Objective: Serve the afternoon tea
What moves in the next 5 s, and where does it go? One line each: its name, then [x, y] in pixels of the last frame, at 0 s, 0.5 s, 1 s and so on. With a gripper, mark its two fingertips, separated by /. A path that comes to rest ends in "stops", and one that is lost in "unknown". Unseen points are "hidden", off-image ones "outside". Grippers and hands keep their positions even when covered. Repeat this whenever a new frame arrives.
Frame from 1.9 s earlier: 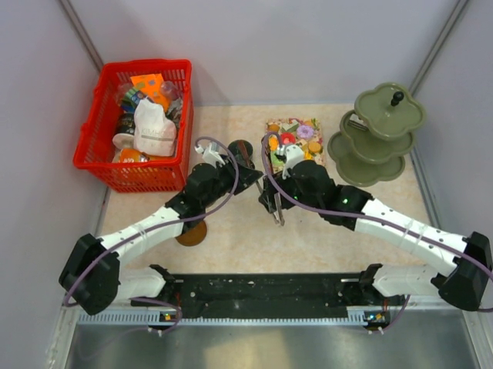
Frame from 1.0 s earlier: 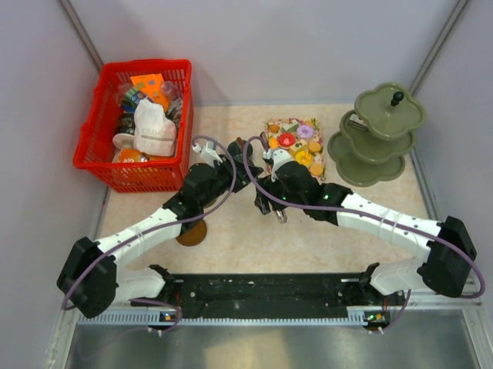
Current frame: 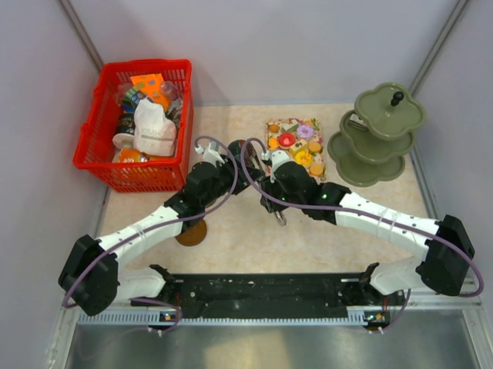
metal tongs: [265, 183] [266, 183] [266, 184] [266, 184] [265, 185] [264, 187] [268, 189] [282, 190] [291, 189] [298, 188] [295, 189]
robot's left gripper: [258, 176]/[263, 172] [258, 178]/[265, 172] [257, 177]/[263, 170] [261, 174]/[264, 171] [262, 176]/[265, 172] [264, 178]/[266, 174] [264, 180]/[266, 175] [227, 164]/[238, 153] [154, 122]/[183, 115] [133, 145]/[164, 137] [127, 146]/[158, 138]
robot's right gripper: [262, 201]/[269, 197] [263, 200]/[267, 198] [262, 201]/[266, 199] [263, 201]/[266, 199] [262, 201]/[268, 198] [261, 201]/[267, 198] [264, 200]/[267, 198] [279, 200]/[283, 198] [297, 203]/[301, 202] [293, 197]/[302, 196] [290, 195]/[302, 195]

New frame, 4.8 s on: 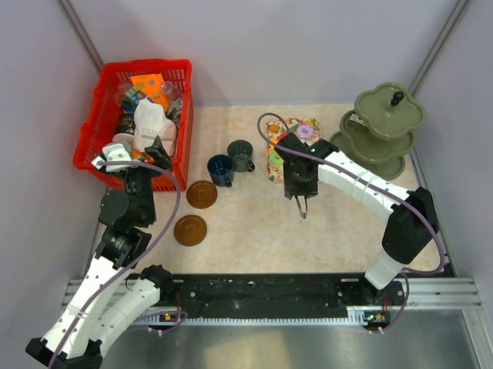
metal tongs: [298, 188] [290, 190] [285, 193] [286, 193] [285, 193] [283, 191] [281, 189] [278, 184] stops
robot's left gripper: [125, 145]/[157, 137] [128, 146]/[160, 139] [125, 147]/[157, 139] [126, 147]/[158, 139] [128, 146]/[160, 139] [139, 145]/[170, 140] [199, 149]/[221, 146] [253, 180]/[266, 177] [266, 178]/[271, 176] [266, 175]/[270, 173] [268, 174]/[271, 171]
robot's right gripper: [292, 197]/[304, 196] [285, 196]/[299, 196] [278, 195]/[291, 196] [289, 206]/[299, 206] [293, 204]/[295, 204] [301, 207]/[301, 207] [291, 198]/[291, 198] [286, 192]/[286, 192] [283, 196]/[283, 196] [274, 195]/[294, 193] [266, 199]/[286, 195]

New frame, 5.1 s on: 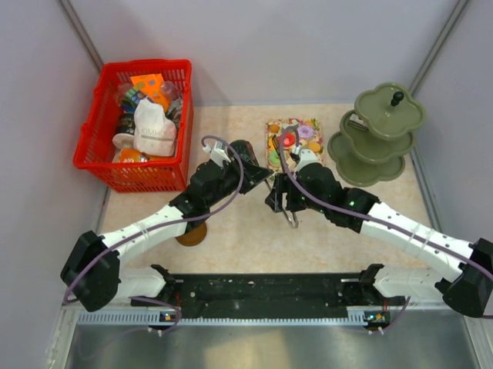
metal tongs: [276, 182] [275, 185] [276, 187] [276, 188] [275, 189] [274, 190] [273, 191] [272, 191] [282, 192] [294, 194] [290, 192]
robot's left gripper: [269, 173]/[271, 171] [270, 176]/[272, 173] [268, 180]/[275, 174] [266, 184]/[274, 176] [268, 183]/[273, 176] [270, 177]/[272, 174] [270, 177]/[272, 174] [269, 179]/[271, 175] [207, 140]/[219, 131] [143, 141]/[170, 134] [123, 154]/[153, 147]
robot's right gripper: [267, 200]/[285, 196] [267, 202]/[281, 198] [271, 201]/[277, 200] [273, 201]/[277, 200] [272, 202]/[276, 201] [271, 202]/[275, 201] [267, 199]/[274, 197] [269, 200]/[273, 198] [280, 197]/[284, 196] [293, 202]/[297, 201] [287, 201]/[293, 201]

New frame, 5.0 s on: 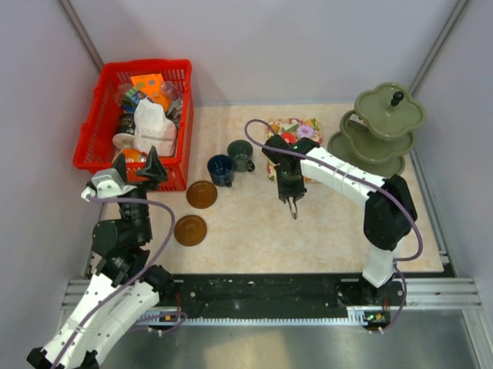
metal tongs: [290, 191] [289, 185] [289, 185] [290, 184] [291, 184] [292, 184] [290, 185] [289, 186] [291, 187] [302, 182] [330, 173]
robot's right gripper: [286, 201]/[293, 201] [285, 198]/[292, 197] [285, 196]/[293, 196] [285, 196]/[294, 196] [285, 194]/[295, 194] [286, 193]/[296, 193] [285, 193]/[296, 194] [284, 194]/[295, 194] [287, 194]/[293, 194] [297, 189]/[303, 189] [329, 179]/[336, 180]

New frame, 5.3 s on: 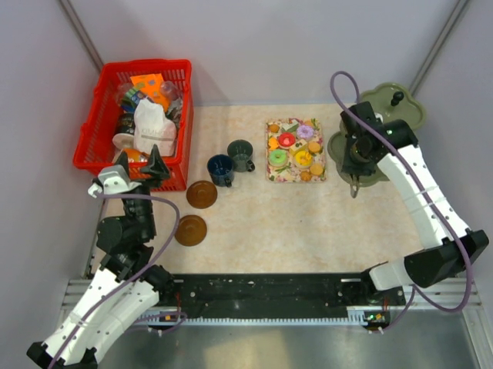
metal tongs: [355, 166] [368, 167] [369, 164] [369, 164] [369, 165] [372, 165] [371, 166] [350, 168] [337, 169] [326, 171] [325, 176]
robot's right gripper: [348, 173]/[355, 174] [362, 178]/[368, 179] [364, 171]/[371, 173] [359, 173]/[367, 175] [359, 174]/[369, 176] [362, 172]/[374, 175] [362, 173]/[372, 175] [338, 176]/[347, 177] [317, 183]/[326, 184] [314, 180]/[322, 181] [315, 188]/[325, 190]

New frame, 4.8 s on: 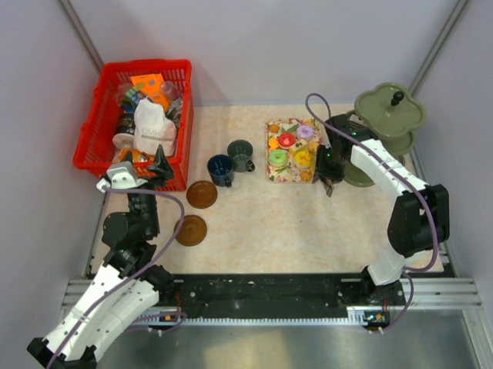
metal tongs: [325, 172] [326, 181] [326, 182] [325, 183] [324, 184] [324, 183] [326, 184] [326, 185] [326, 185] [326, 169] [327, 148]
round orange biscuit: [317, 168] [317, 168] [317, 168] [317, 168] [317, 168] [317, 168] [317, 168] [317, 168] [317, 168] hidden [315, 135]
robot's right gripper: [314, 182]/[323, 184] [318, 192]/[328, 194] [319, 192]/[329, 194] [317, 195]/[327, 197] [315, 192]/[327, 194] [316, 192]/[328, 194] [318, 193]/[331, 193] [319, 192]/[332, 192] [321, 196]/[334, 196] [323, 185]/[333, 185] [325, 152]/[335, 152]

